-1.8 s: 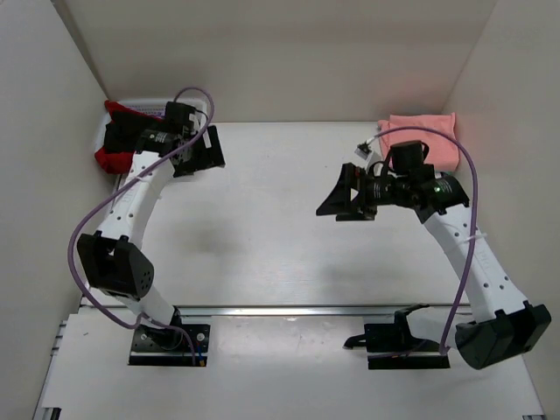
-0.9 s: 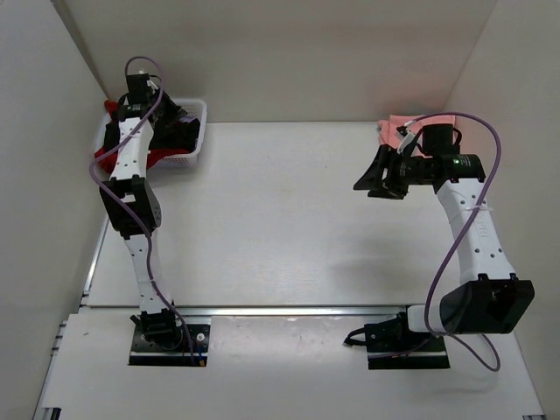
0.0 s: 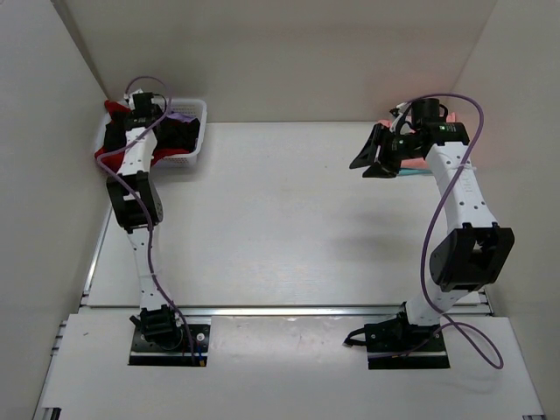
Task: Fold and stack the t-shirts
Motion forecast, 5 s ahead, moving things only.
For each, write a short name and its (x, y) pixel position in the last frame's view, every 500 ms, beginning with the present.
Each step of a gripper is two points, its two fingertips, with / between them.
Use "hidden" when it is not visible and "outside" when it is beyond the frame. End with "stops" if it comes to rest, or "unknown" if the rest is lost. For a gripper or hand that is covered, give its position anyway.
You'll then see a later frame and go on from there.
black t-shirt: (150, 134) (150, 134) (160, 111) (239, 90) (291, 208) (299, 260) (300, 262) (303, 265) (297, 218) (278, 165) (296, 182)
robot's left gripper: (152, 141)/(166, 133) (161, 147)/(161, 147) (143, 85)/(143, 85) (235, 43)/(235, 43) (233, 142)/(236, 139) (249, 189)/(260, 184) (243, 247)/(258, 246) (263, 258)/(265, 258) (262, 215)/(262, 215) (222, 105)/(222, 105) (200, 132)/(200, 132)
robot's right gripper: (351, 167)/(363, 174) (351, 172)/(364, 180) (348, 192)/(359, 199) (368, 195)/(379, 200) (361, 207)/(372, 212) (328, 231)/(344, 233) (344, 254)/(362, 255) (351, 275)/(368, 275) (361, 235)/(363, 235) (395, 152)/(397, 153) (440, 157)/(444, 157)

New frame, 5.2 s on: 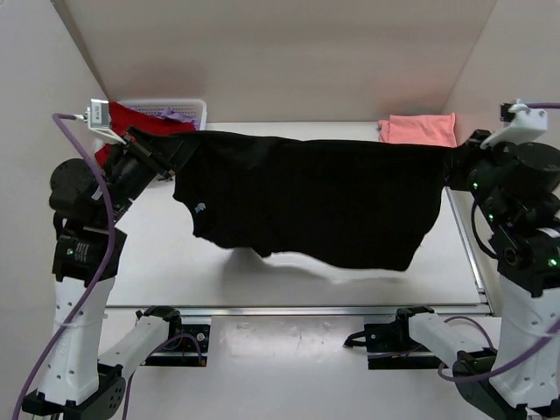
black t-shirt: (309, 195) (294, 226) (294, 225) (294, 225) (294, 225) (295, 225) (295, 224) (295, 224) (293, 214) stops
robot's left gripper: (201, 133)/(201, 133) (234, 146)/(235, 145) (222, 141)/(227, 137) (216, 246)/(225, 241) (216, 286)/(222, 281) (220, 269)/(220, 269) (220, 273)/(220, 273) (219, 264)/(219, 264) (219, 230)/(219, 230) (215, 229)/(218, 226) (231, 218)/(232, 217)
robot's right gripper: (443, 148)/(447, 149) (371, 156)/(375, 156) (365, 138)/(385, 141) (378, 238)/(400, 243) (378, 258)/(403, 265) (381, 278)/(394, 283) (384, 278)/(386, 279) (389, 265)/(391, 267) (385, 226)/(387, 227) (378, 210)/(385, 214) (366, 206)/(375, 209)

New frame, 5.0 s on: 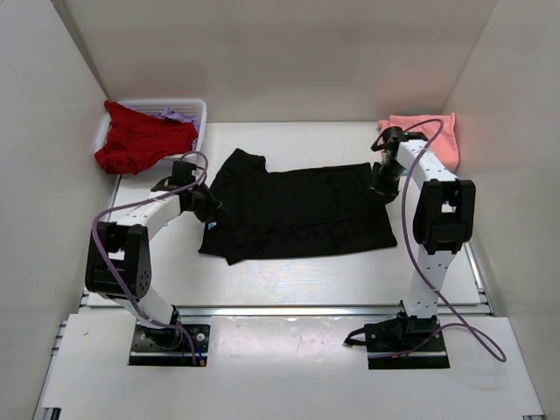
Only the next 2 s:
black t-shirt: (293, 210) (292, 226) (291, 234) stops
robot's left gripper: (228, 217)/(230, 216) (230, 246)/(231, 246) (227, 212)/(234, 206) (228, 184)/(240, 178) (217, 172)/(231, 169)
robot's right gripper: (368, 204)/(378, 207) (352, 245)/(361, 248) (346, 230)/(358, 234) (344, 192)/(356, 196) (349, 187)/(361, 192)

